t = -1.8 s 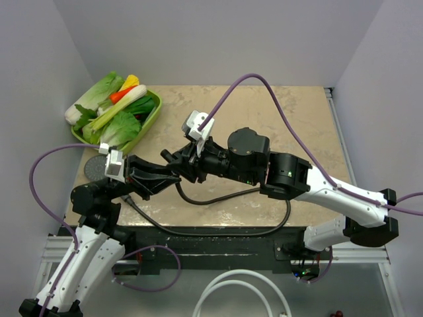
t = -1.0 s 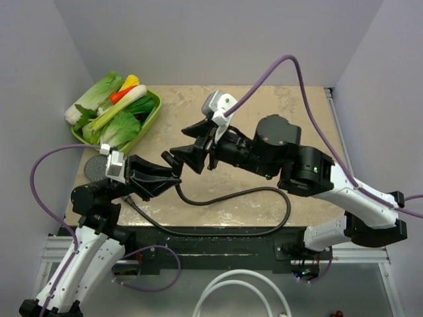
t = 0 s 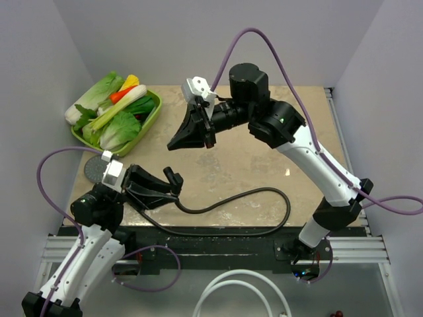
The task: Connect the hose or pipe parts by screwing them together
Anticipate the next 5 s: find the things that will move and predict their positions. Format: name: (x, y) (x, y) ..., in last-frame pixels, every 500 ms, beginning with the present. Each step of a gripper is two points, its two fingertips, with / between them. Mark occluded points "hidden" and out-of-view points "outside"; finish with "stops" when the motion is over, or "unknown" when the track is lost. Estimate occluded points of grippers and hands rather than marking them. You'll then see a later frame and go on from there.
black angle valve fitting: (174, 180) (176, 176) (178, 175) (178, 176) (180, 176) (177, 176) (176, 175) (181, 175) (187, 176) (188, 180) (189, 182)
robot's left gripper: (180, 190)/(179, 196) (182, 187)/(181, 193) (183, 186)/(182, 191) (183, 187)/(182, 192) (183, 188)/(182, 193) (182, 188)/(180, 193) (182, 186)/(181, 191) (181, 191)/(180, 196) (189, 190)/(186, 195) (189, 195)/(186, 199) (189, 197)/(186, 202)
robot's right gripper: (168, 146)/(168, 146) (165, 155)/(165, 155) (160, 165)/(160, 165) (161, 167)/(161, 166) (164, 167)/(164, 167) (177, 160)/(176, 128) (187, 172)/(183, 136) (192, 181)/(175, 147) (200, 200)/(181, 170) (194, 198)/(176, 170) (189, 197)/(174, 175)

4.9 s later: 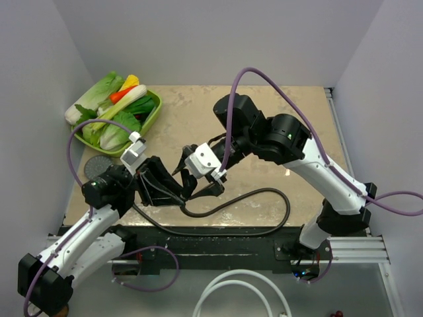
black angle valve fitting: (189, 182) (191, 188) (201, 209) (209, 234) (209, 233) (208, 233) (208, 219) (210, 193) hidden (221, 169) (222, 170)
dark flexible shower hose: (215, 211) (215, 211) (214, 211) (204, 212) (205, 202) stops
robot's left gripper: (189, 197)/(186, 202) (188, 198)/(185, 202) (188, 198)/(185, 203) (193, 184)/(192, 189) (189, 179)/(189, 183) (185, 181)/(185, 187) (181, 182)/(181, 187) (180, 180)/(180, 186) (180, 178)/(181, 183) (178, 180)/(179, 185) (179, 182)/(179, 188)
robot's right gripper: (189, 197)/(173, 175) (188, 195)/(175, 177) (187, 193)/(176, 179) (204, 188)/(203, 171) (206, 219)/(211, 201) (202, 239)/(212, 224) (203, 235)/(205, 233) (212, 215)/(214, 213) (229, 171)/(232, 169) (204, 172)/(223, 161) (208, 163)/(223, 149)

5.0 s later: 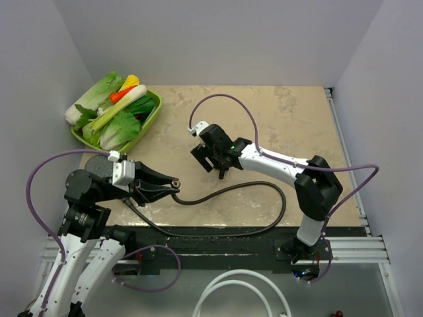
black angle valve fitting: (222, 170) (222, 170) (222, 169) (212, 144) (203, 130) (191, 156) (172, 179) (166, 179) (165, 183) (165, 184) (170, 185)
robot's left gripper: (179, 182)/(179, 187) (179, 184)/(179, 190) (179, 184)/(179, 190) (179, 189)/(179, 195) (179, 185)/(180, 191) (175, 176)/(175, 182) (170, 181)/(169, 188) stops
robot's right gripper: (208, 162)/(223, 148) (212, 171)/(221, 157) (219, 166)/(222, 162) (214, 156)/(216, 153) (205, 118)/(207, 111) (184, 169)/(179, 162) (162, 174)/(157, 169) (160, 175)/(155, 171) (158, 180)/(153, 175) (160, 181)/(154, 176) (165, 181)/(160, 175)

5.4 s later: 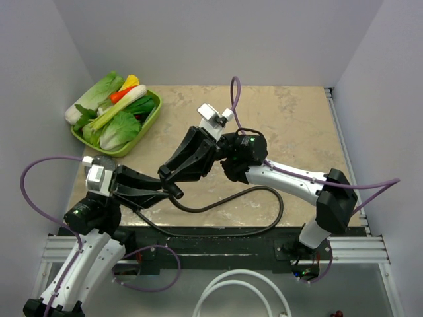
black angle valve fitting: (170, 184) (171, 184) (173, 185) (175, 182) (176, 175) (175, 165) (172, 154) (170, 144) (170, 143) (162, 135) (151, 125)
dark flexible shower hose: (208, 207) (208, 207) (208, 207) (208, 207) (208, 207) (208, 207) (207, 205) (207, 203) (207, 202) (206, 199) (205, 195)
robot's left gripper: (172, 184)/(171, 190) (172, 183)/(171, 190) (173, 183)/(172, 189) (175, 181)/(175, 187) (176, 174)/(176, 180) (177, 166)/(178, 172) (177, 160)/(178, 165) (173, 150)/(174, 155) (174, 150)/(176, 154) (163, 137)/(166, 140) (159, 135)/(162, 139)
robot's right gripper: (165, 180)/(160, 174) (165, 180)/(160, 174) (168, 183)/(164, 176) (171, 181)/(167, 174) (171, 172)/(169, 165) (172, 162)/(172, 155) (171, 155)/(174, 150) (164, 145)/(169, 141) (167, 145)/(174, 143) (149, 178)/(163, 171) (163, 184)/(165, 182)

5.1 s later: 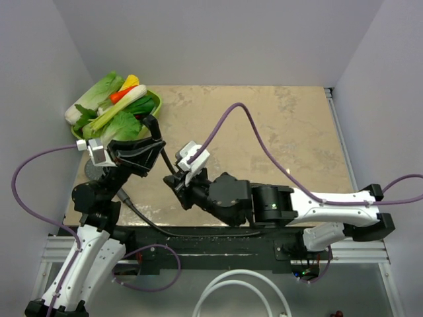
black angle valve fitting: (151, 125) (171, 151) (172, 166) (172, 167) (172, 167) (173, 164) (174, 159) (175, 154) (174, 155) stops
robot's left gripper: (160, 136)/(163, 140) (175, 160)/(176, 165) (175, 177)/(174, 183) (175, 176)/(175, 182) (176, 174)/(175, 181) (176, 173)/(176, 180) (176, 160)/(176, 165) (177, 157)/(177, 162) (176, 158)/(176, 164) stops
robot's right gripper: (164, 177)/(165, 177) (191, 91)/(191, 91) (165, 128)/(165, 128) (170, 148)/(170, 148) (177, 154)/(177, 154) (185, 158)/(185, 157) (187, 174)/(187, 174) (180, 179)/(180, 179) (197, 182)/(196, 182) (189, 159)/(189, 159) (180, 169)/(180, 169)

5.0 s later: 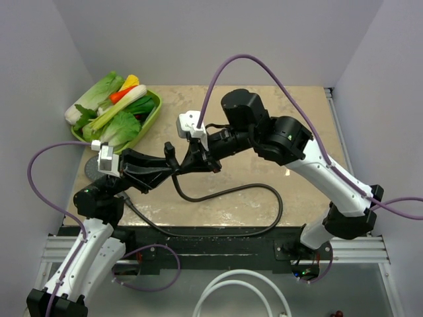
black angle valve fitting: (171, 156) hidden hidden hidden hidden (165, 162) (168, 166) (169, 169) stops
robot's left gripper: (175, 161)/(176, 166) (176, 160)/(177, 166) (176, 160)/(177, 166) (176, 158)/(177, 163) (175, 162)/(176, 167) (175, 172)/(175, 178) (178, 177)/(177, 183) (178, 180)/(176, 185) stops
robot's right gripper: (179, 171)/(179, 171) (167, 178)/(167, 178) (151, 175)/(151, 175) (140, 163)/(140, 162) (168, 143)/(175, 123) (178, 112)/(178, 110) (173, 143)/(171, 118) (182, 164)/(169, 142) (180, 170)/(165, 156) (180, 172)/(165, 159) (170, 172)/(157, 161)

